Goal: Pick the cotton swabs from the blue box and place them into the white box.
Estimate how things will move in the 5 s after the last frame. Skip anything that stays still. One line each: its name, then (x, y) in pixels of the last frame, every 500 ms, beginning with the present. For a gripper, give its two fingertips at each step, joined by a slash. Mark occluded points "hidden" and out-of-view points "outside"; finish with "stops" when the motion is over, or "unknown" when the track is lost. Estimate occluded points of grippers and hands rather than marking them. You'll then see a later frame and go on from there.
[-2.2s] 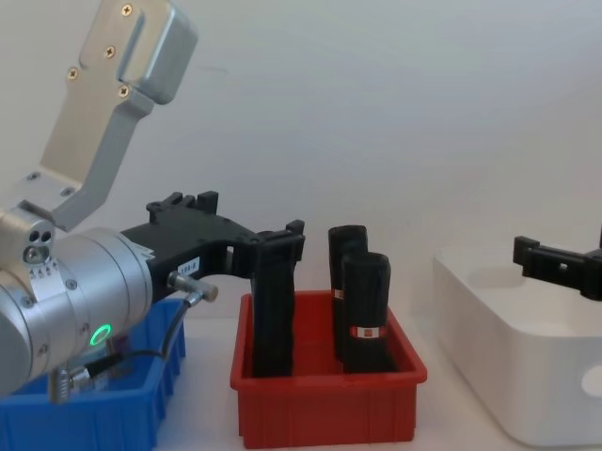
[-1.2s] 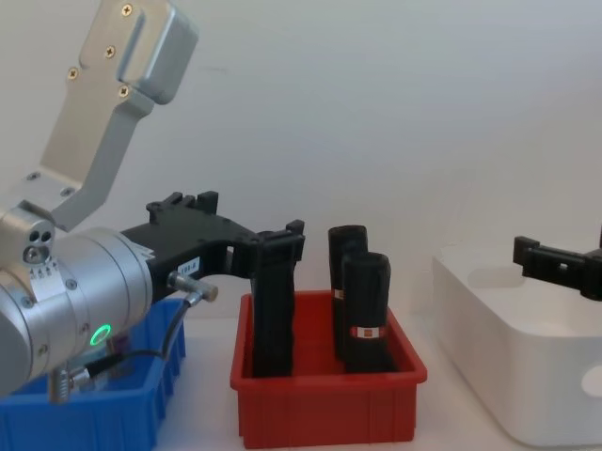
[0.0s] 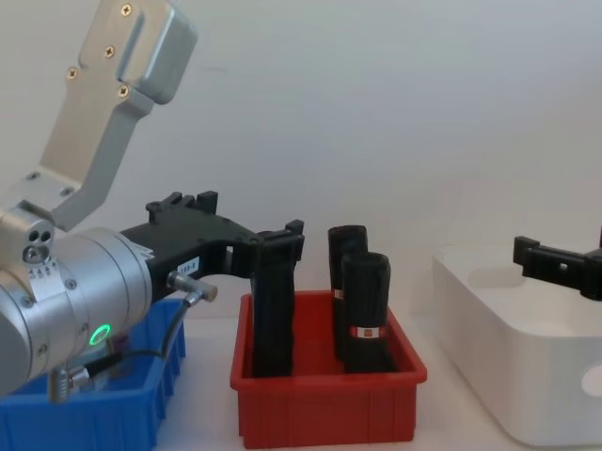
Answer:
cotton swab jar with light blue lid: (81, 378) (81, 378) (81, 378) (81, 378) (81, 378) (81, 378) (81, 378) (81, 378) (83, 377) (91, 352) (107, 312)
left gripper: (209, 201)/(296, 233) (195, 207)/(280, 238) (151, 247)/(230, 272) (110, 271)/(186, 290) (68, 295)/(141, 308) (48, 314)/(120, 324) (43, 329)/(113, 338) (46, 337)/(110, 346) (61, 341)/(109, 350) (73, 314)/(117, 322) (90, 270)/(133, 277)

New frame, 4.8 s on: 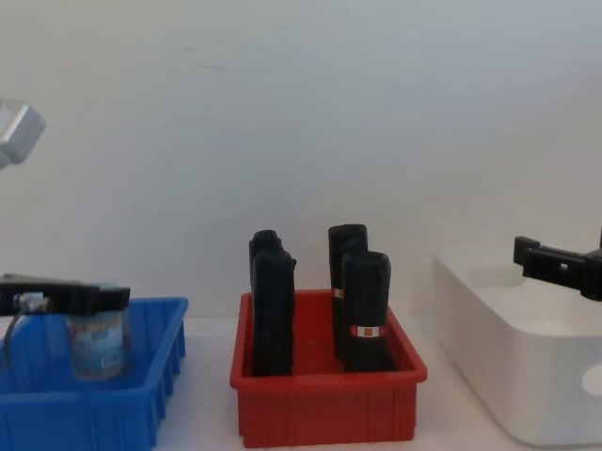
cotton swab jar with light blue lid: (98, 332) (134, 276) (182, 236) (214, 219) (226, 212) stops
left gripper: (80, 290)/(123, 298) (118, 232)/(161, 238) (164, 188)/(208, 193) (194, 167)/(239, 171) (207, 159)/(251, 162) stops
right gripper: (522, 250)/(600, 235) (522, 250)/(600, 235) (522, 250)/(600, 235) (504, 247)/(585, 231) (461, 242)/(546, 221) (372, 247)/(453, 217) (297, 259)/(379, 224) (247, 264)/(324, 226) (218, 262)/(291, 223) (208, 250)/(271, 219) (204, 239)/(256, 216)

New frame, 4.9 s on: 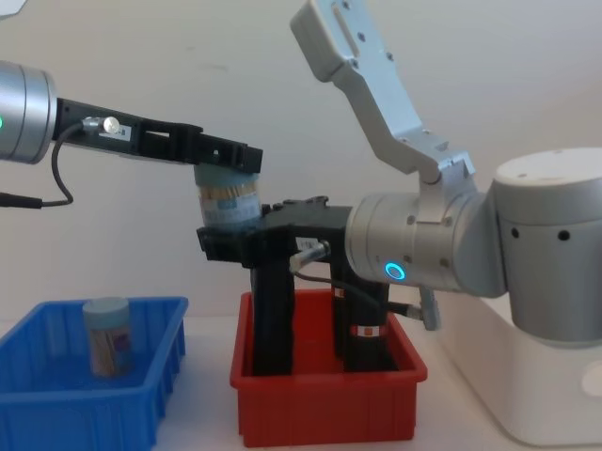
cotton swab jar with light blue lid: (229, 210) (229, 209) (238, 208) (276, 203) (362, 183) (483, 172) (557, 213) (570, 284) (583, 355) (589, 383) (589, 383)
left gripper: (211, 157)/(256, 161) (207, 156)/(257, 160) (194, 151)/(263, 161) stops
right gripper: (205, 240)/(258, 216) (204, 238)/(253, 216) (214, 239)/(261, 217) (251, 240)/(294, 216) (334, 218)/(379, 199) (450, 205)/(502, 190) (514, 227)/(572, 213) (508, 255)/(573, 241) (502, 282)/(574, 270) (508, 276)/(583, 264) (522, 247)/(598, 235)

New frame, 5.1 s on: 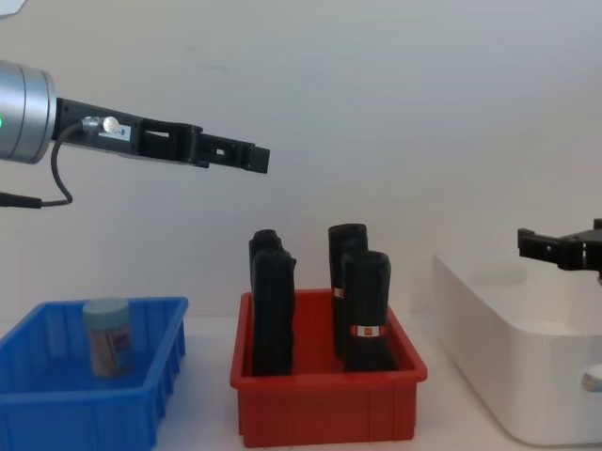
left gripper: (194, 151)/(263, 161) (195, 162)/(266, 172) (197, 172)/(269, 184) (202, 185)/(277, 206) (208, 198)/(287, 228) (209, 201)/(295, 232) stops
right gripper: (525, 241)/(600, 229) (528, 239)/(600, 228) (532, 236)/(600, 226) (529, 242)/(600, 230) (524, 249)/(600, 234) (522, 250)/(600, 235) (522, 250)/(600, 235) (521, 250)/(600, 235) (507, 255)/(586, 240) (458, 267)/(528, 249) (389, 279)/(450, 256)

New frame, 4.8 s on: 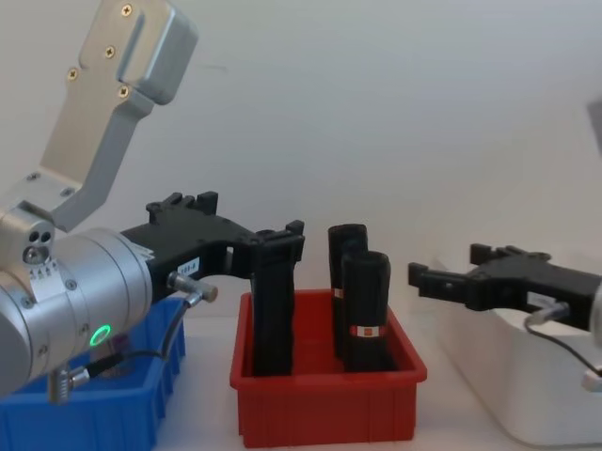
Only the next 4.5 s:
black bag roll with red label: (366, 325) (366, 325) (363, 325) (357, 317) (363, 266) (401, 198) (470, 179) (519, 208) (523, 275) (527, 329)
right gripper: (416, 274)/(479, 254) (350, 287)/(407, 260) (324, 298)/(373, 271) (324, 286)/(362, 267) (334, 228)/(373, 215) (374, 156)/(415, 148) (443, 136)/(486, 129) (489, 151)/(537, 144) (486, 154)/(549, 144) (483, 157)/(559, 144)

